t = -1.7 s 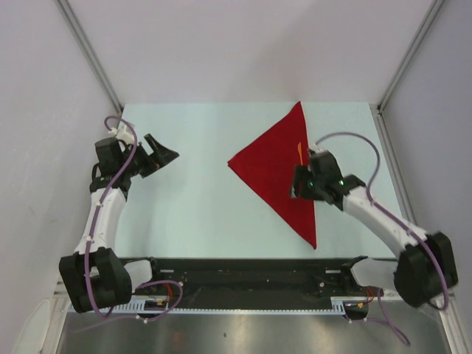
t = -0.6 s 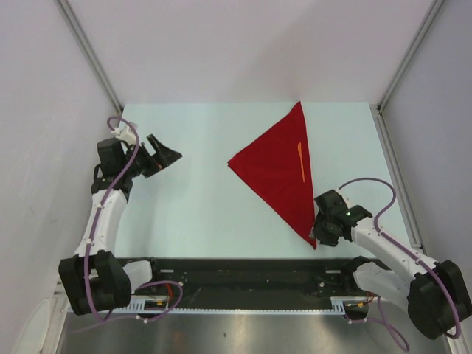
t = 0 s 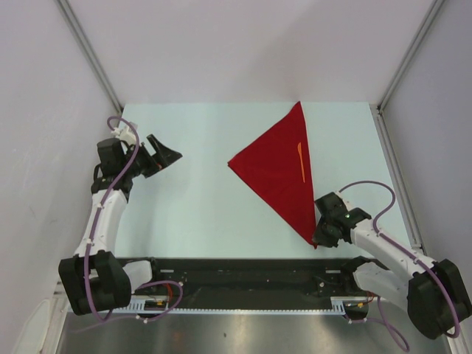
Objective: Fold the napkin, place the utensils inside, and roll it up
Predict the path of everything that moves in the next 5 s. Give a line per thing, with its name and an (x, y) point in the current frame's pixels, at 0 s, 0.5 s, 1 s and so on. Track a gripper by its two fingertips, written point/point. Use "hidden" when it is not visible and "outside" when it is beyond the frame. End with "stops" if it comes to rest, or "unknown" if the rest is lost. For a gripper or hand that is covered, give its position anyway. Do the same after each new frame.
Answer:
red cloth napkin: (280, 171) (280, 171) (279, 165) (279, 159) (279, 156) stops
robot's right gripper: (315, 241)/(317, 242) (315, 240)/(315, 240) (312, 201)/(312, 201) (307, 158)/(307, 158) (304, 144)/(304, 144) (305, 143)/(305, 143) (302, 141)/(303, 142) (301, 131)/(312, 140) (301, 146)/(309, 151) (299, 146)/(306, 148) (300, 148)/(304, 150)

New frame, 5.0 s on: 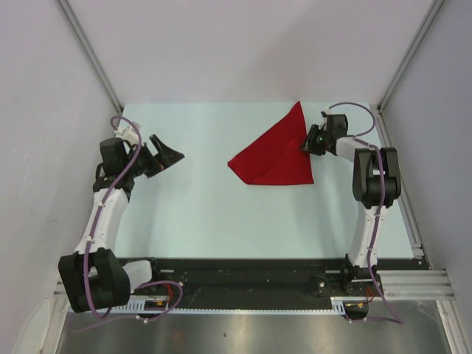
red cloth napkin: (279, 155) (279, 154) (279, 154) (280, 153) (279, 153) (279, 154) (279, 154) (279, 154) (274, 157) (262, 165) (230, 190)
robot's right gripper: (300, 148)/(305, 150) (303, 150)/(303, 150) (306, 150)/(306, 150) (311, 150)/(311, 150) (303, 145)/(312, 150) (295, 145)/(306, 150) (301, 147)/(313, 152) (305, 150)/(310, 153) (305, 153)/(305, 153) (289, 171)/(289, 171) (246, 204)/(247, 205)

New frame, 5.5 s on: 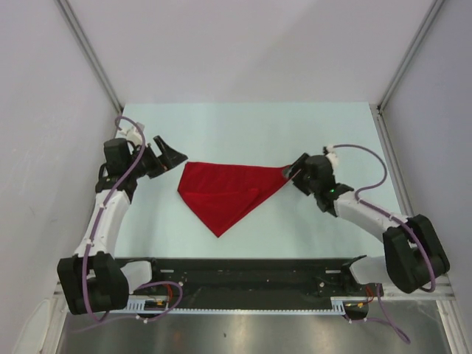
red cloth napkin: (226, 190) (226, 190) (226, 190) (228, 190) (238, 187) (231, 190) stops
robot's left gripper: (171, 165)/(186, 157) (168, 148)/(186, 142) (170, 153)/(188, 147) (172, 154)/(189, 148) (174, 156)/(190, 150) (175, 157)/(191, 151) (175, 158)/(191, 152) (175, 158)/(191, 152) (176, 160)/(192, 153) (178, 161)/(194, 154) (179, 165)/(195, 158)
robot's right gripper: (283, 171)/(295, 181) (292, 170)/(301, 178) (293, 166)/(298, 171) (298, 170)/(298, 170) (306, 159)/(306, 159) (251, 164)/(251, 164) (232, 200)/(232, 200) (231, 214)/(231, 214) (231, 220)/(231, 220) (226, 219)/(235, 210) (250, 174)/(261, 172)

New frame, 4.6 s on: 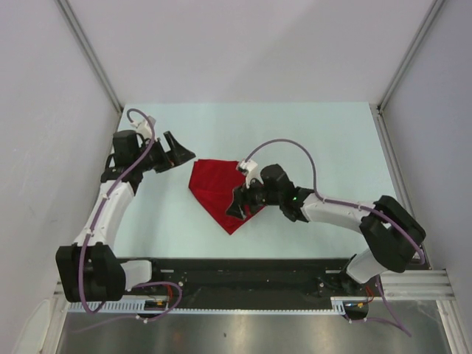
red cloth napkin: (229, 192) (229, 192) (229, 192) (229, 192) (237, 196) (252, 197) (252, 197) (252, 197) (252, 197) (253, 192) (251, 192)
robot's left gripper: (178, 161)/(194, 155) (179, 166)/(196, 159) (180, 166)/(196, 159) (180, 166)/(196, 159) (193, 171)/(211, 166) (206, 206)/(223, 202) (220, 218)/(235, 215) (227, 219)/(236, 217) (231, 222)/(231, 222) (224, 210)/(224, 210) (221, 212)/(221, 212)
robot's right gripper: (227, 212)/(236, 202) (254, 174)/(264, 174) (251, 174)/(255, 175) (248, 177)/(248, 177) (266, 186)/(266, 186) (277, 191)/(288, 195) (277, 191)/(291, 195) (276, 193)/(290, 197) (271, 195)/(286, 197) (239, 224)/(253, 211) (240, 227)/(250, 212)

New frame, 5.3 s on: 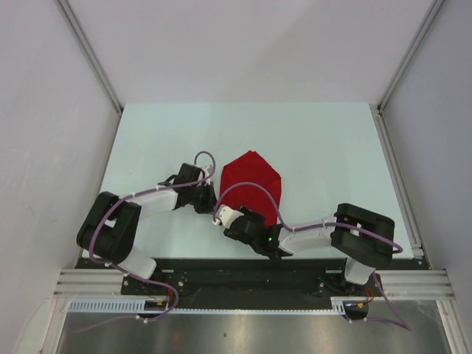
robot's left gripper: (221, 212)/(221, 212) (221, 212)/(221, 212) (212, 206)/(227, 203) (201, 206)/(217, 203) (207, 206)/(224, 204) (217, 209)/(229, 206) (225, 210)/(225, 210) (224, 211)/(224, 211) (222, 211)/(222, 211) (219, 210)/(231, 206) (203, 203)/(219, 200)
robot's right gripper: (241, 227)/(249, 214) (243, 222)/(244, 220) (242, 221)/(242, 221) (245, 218)/(245, 218) (241, 218)/(241, 218) (240, 219)/(240, 219) (239, 220)/(240, 219) (226, 232)/(235, 215) (230, 224)/(239, 208) (233, 217)/(233, 217) (238, 209)/(238, 209)

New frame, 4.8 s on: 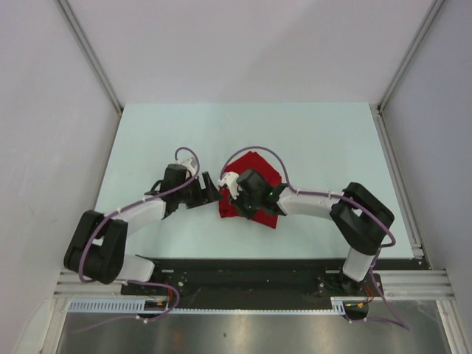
robot's left gripper: (206, 202)/(222, 197) (211, 198)/(226, 202) (219, 200)/(234, 208) (224, 201)/(235, 207) (229, 201)/(234, 203) (231, 202)/(231, 202) (230, 201)/(230, 201) stops
robot's right gripper: (239, 213)/(239, 213) (239, 212)/(239, 212) (240, 212)/(240, 212) (240, 212)/(240, 212) (240, 212)/(240, 212) (240, 211)/(240, 211) (245, 210)/(252, 209) (250, 222)/(260, 211) (246, 216)/(257, 203) (255, 216)/(262, 208) (262, 212)/(262, 212)

